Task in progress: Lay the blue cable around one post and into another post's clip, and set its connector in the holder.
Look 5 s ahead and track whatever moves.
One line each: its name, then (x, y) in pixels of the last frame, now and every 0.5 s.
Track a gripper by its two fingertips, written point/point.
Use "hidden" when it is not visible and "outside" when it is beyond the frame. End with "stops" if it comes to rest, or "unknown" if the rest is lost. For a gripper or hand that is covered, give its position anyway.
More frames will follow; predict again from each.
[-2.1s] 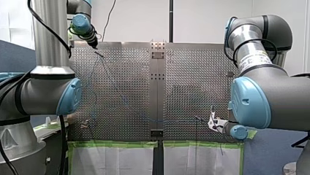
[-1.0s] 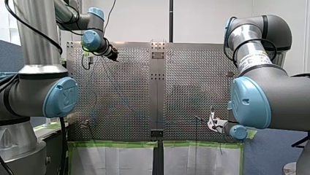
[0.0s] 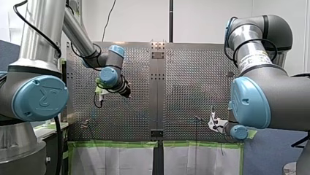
left gripper: (131, 96)/(130, 99) (145, 98)/(145, 104) (162, 99)/(163, 108) (179, 105)/(180, 115) (185, 108)/(186, 119) (182, 110)/(184, 121) (184, 119)/(186, 129) (185, 122)/(186, 132) (185, 121)/(186, 131) (183, 116)/(184, 125) (182, 117)/(183, 124)

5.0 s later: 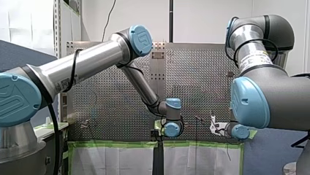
left gripper: (182, 117)/(183, 124) (184, 120)/(184, 123) (186, 122)/(186, 124) (187, 122)/(187, 124) (186, 120)/(187, 123) (185, 120)/(186, 124) (183, 120)/(184, 128) stops
right gripper: (212, 116)/(215, 116) (213, 116)/(215, 116) (215, 114)/(217, 114) (217, 112)/(220, 112) (219, 110)/(221, 110) (220, 109)/(222, 109) (220, 109)/(222, 109) (220, 109)/(222, 109) (220, 109)/(223, 109) stops

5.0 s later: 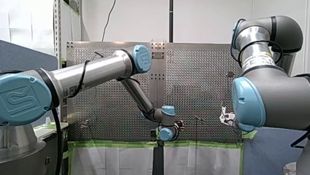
left gripper: (183, 121)/(184, 129) (185, 121)/(186, 130) (188, 121)/(188, 130) (190, 118)/(191, 127) (193, 115)/(193, 124) (193, 115)/(193, 124) (193, 115)/(193, 124) (192, 113)/(193, 123) (192, 112)/(192, 122) (185, 104)/(185, 114) (175, 96)/(175, 105)

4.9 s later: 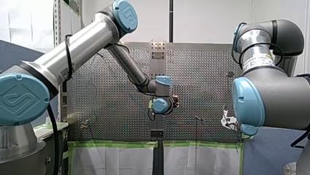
left gripper: (178, 97)/(178, 105) (164, 93)/(164, 101) (153, 90)/(153, 98) (138, 84)/(138, 92) (123, 79)/(123, 87) (114, 74)/(114, 82) (104, 70)/(104, 77) (99, 67)/(99, 74) (100, 67)/(100, 75) (99, 68)/(99, 75) (98, 71)/(98, 78)

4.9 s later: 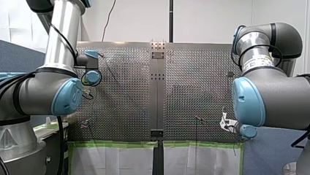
blue cable with connector: (133, 100) (133, 100) (134, 100) (137, 98) (139, 96) (142, 95) (144, 94) (147, 92) stops
right gripper: (223, 113)/(225, 113) (223, 113)/(226, 113) (223, 102)/(225, 102) (222, 90)/(224, 90) (220, 78)/(223, 78) (221, 72)/(223, 72) (222, 67)/(225, 67) (225, 63)/(227, 63) (226, 60)/(229, 60) (227, 60)/(229, 60) (226, 62)/(229, 62)

